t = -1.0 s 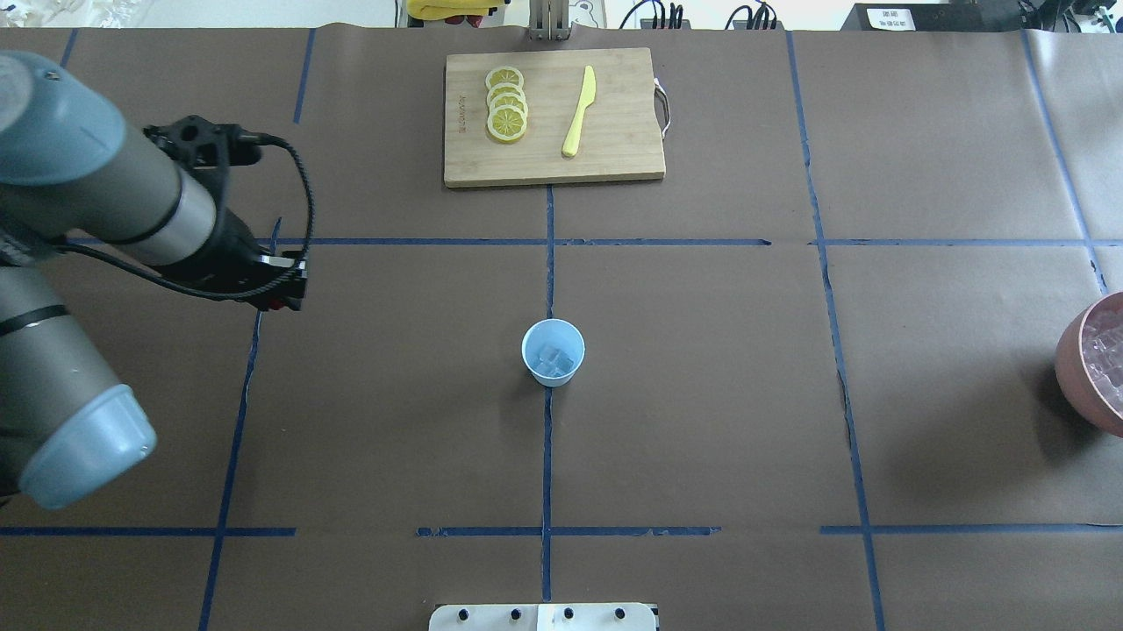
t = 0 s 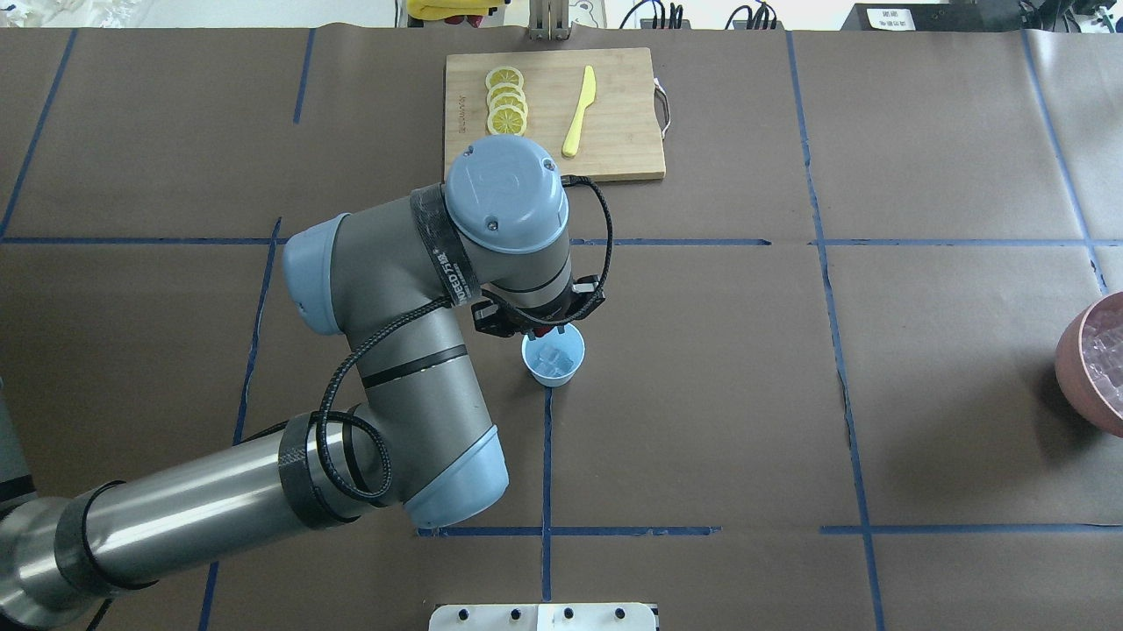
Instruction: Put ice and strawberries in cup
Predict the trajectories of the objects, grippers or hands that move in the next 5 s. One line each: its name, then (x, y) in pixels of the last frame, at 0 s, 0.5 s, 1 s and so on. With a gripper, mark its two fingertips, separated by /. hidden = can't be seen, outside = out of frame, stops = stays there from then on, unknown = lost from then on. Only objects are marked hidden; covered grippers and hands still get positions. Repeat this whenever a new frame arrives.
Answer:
robot gripper: (532, 323)/(553, 323) (534, 333)/(558, 333) (509, 329)/(547, 329) (333, 292)/(362, 286) (139, 240)/(151, 224) outside outside outside outside outside outside

